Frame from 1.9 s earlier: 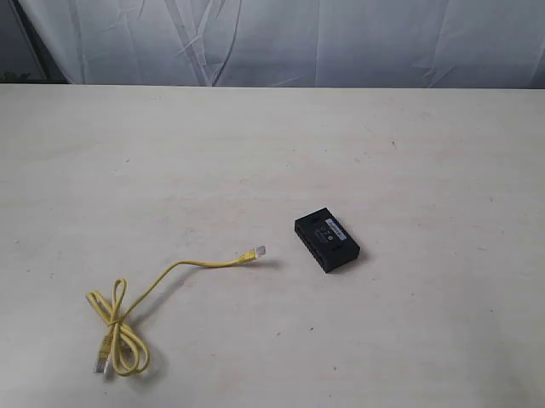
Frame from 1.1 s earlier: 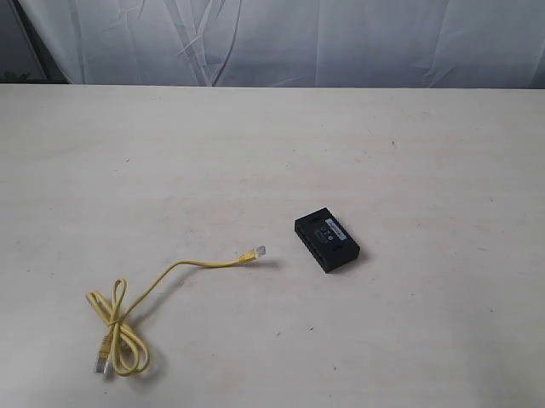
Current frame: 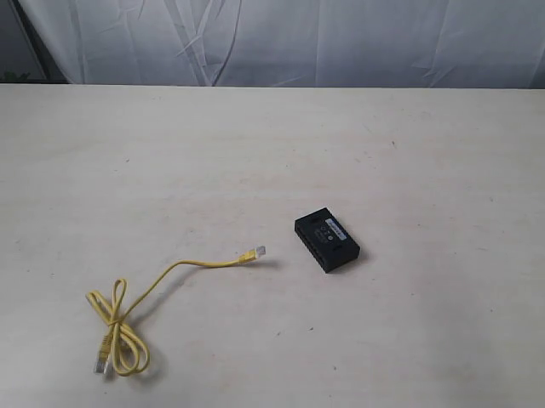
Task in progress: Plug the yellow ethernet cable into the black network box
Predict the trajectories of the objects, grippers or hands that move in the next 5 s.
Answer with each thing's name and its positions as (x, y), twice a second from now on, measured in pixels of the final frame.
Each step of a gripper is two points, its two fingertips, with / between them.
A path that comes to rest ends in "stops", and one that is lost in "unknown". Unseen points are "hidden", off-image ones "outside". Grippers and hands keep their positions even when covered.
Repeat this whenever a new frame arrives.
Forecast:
robot's left gripper: outside outside outside outside outside (94, 240)/(94, 241) (168, 240)/(168, 240) (207, 250)/(226, 280) (230, 243)/(234, 286) (240, 234)/(246, 274) (241, 237)/(246, 274)
robot's right gripper: outside outside (441, 155)/(441, 155) (388, 193)/(388, 193) (360, 216)/(360, 216) (348, 215)/(348, 215) (339, 227)/(339, 227) (335, 227)/(335, 227) (336, 225)/(336, 225) (335, 221)/(335, 221) (334, 220)/(334, 220)

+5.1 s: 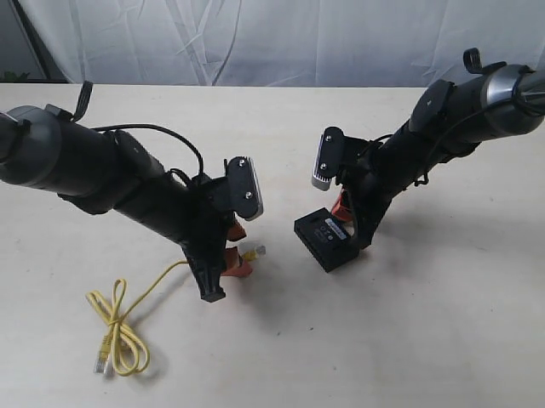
yellow ethernet cable: (139, 313) (139, 313) (139, 313) (139, 313) (139, 313) (138, 312) (137, 313) (138, 313) (143, 322) (155, 324) (159, 327)
robot's left gripper: (243, 237)/(249, 273) (248, 248)/(252, 276) (235, 246)/(242, 286) (241, 235)/(248, 271) (242, 237)/(249, 270) (244, 252)/(247, 262) (240, 246)/(243, 255) (244, 242)/(248, 251) (248, 249)/(253, 258) (250, 242)/(255, 249) (255, 258)/(261, 267)

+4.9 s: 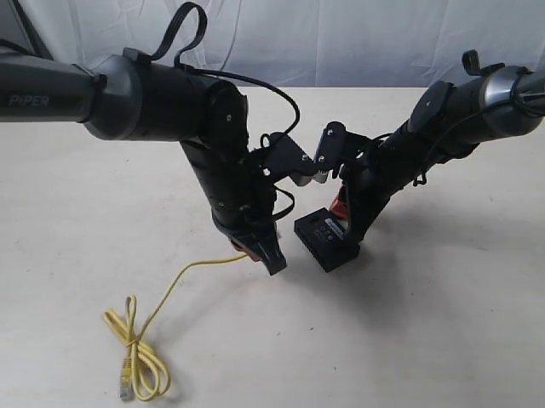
yellow ethernet cable: (158, 326) (165, 331) (165, 332) (165, 332) (168, 332) (177, 330) (197, 322) (193, 333) (201, 329) (206, 326) (194, 338)
robot's left gripper: (257, 252)/(263, 260) (261, 255)/(267, 263) (259, 261)/(264, 269) (259, 261)/(264, 269) (264, 268)/(269, 275) (279, 267)/(285, 275) (296, 260)/(302, 267) (286, 268)/(292, 275) (293, 262)/(300, 269) (295, 259)/(302, 266) (278, 254)/(284, 262)
robot's right gripper: (334, 215)/(334, 215) (334, 215)/(334, 215) (334, 214)/(334, 214) (334, 214)/(334, 214) (335, 213)/(335, 213) (340, 210)/(340, 210) (356, 218)/(356, 218) (346, 220)/(346, 220) (342, 221)/(342, 221) stops

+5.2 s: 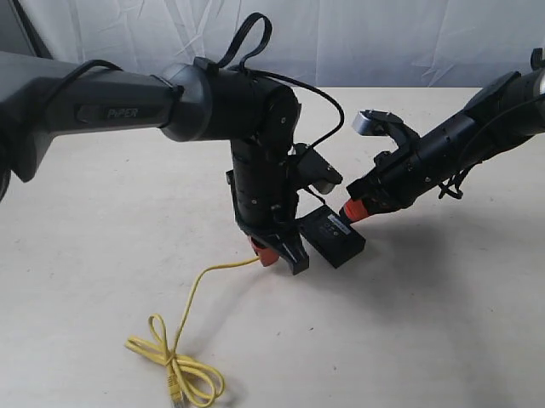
yellow ethernet cable: (190, 342) (188, 343) (195, 339) (205, 332) (212, 328) (215, 324) (217, 323) (219, 322) (221, 322) (222, 325) (243, 344)
robot's left gripper: (267, 257)/(273, 265) (260, 271)/(265, 279) (284, 269)/(291, 276) (297, 261)/(303, 267) (297, 260)/(303, 267) (302, 256)/(308, 264) (304, 256)/(310, 263) (308, 255)/(314, 262) (309, 255)/(315, 262) (299, 236)/(326, 267) (299, 213)/(332, 254)
robot's right gripper: (340, 218)/(340, 218) (341, 216)/(341, 216) (349, 215)/(349, 215) (354, 229)/(354, 229) (351, 228)/(351, 228) (348, 225)/(348, 225) (345, 225)/(345, 225) (345, 225)/(345, 225) (345, 224)/(345, 224) (345, 228)/(345, 228) (342, 229)/(342, 229)

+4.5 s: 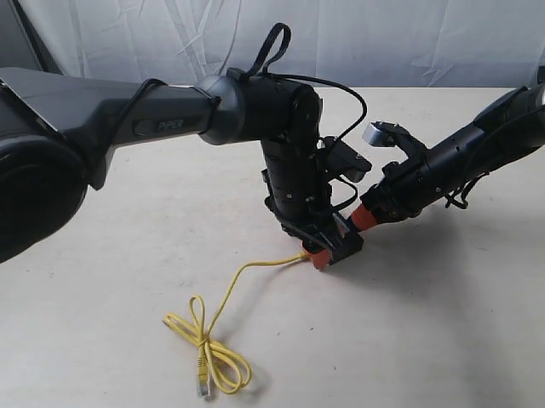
yellow ethernet cable: (222, 325) (245, 345) (262, 362) stops
robot's left gripper: (298, 235)/(326, 268) (299, 212)/(332, 253) (285, 204)/(315, 248) (252, 164)/(273, 191) (195, 132)/(196, 132) (114, 95)/(114, 96) (47, 43)/(48, 43) outside outside outside outside
robot's right gripper: (345, 228)/(345, 228) (342, 229)/(342, 229) (341, 228)/(341, 228) (381, 195)/(381, 195) (450, 175)/(450, 175) (499, 157)/(499, 157) outside outside outside outside outside

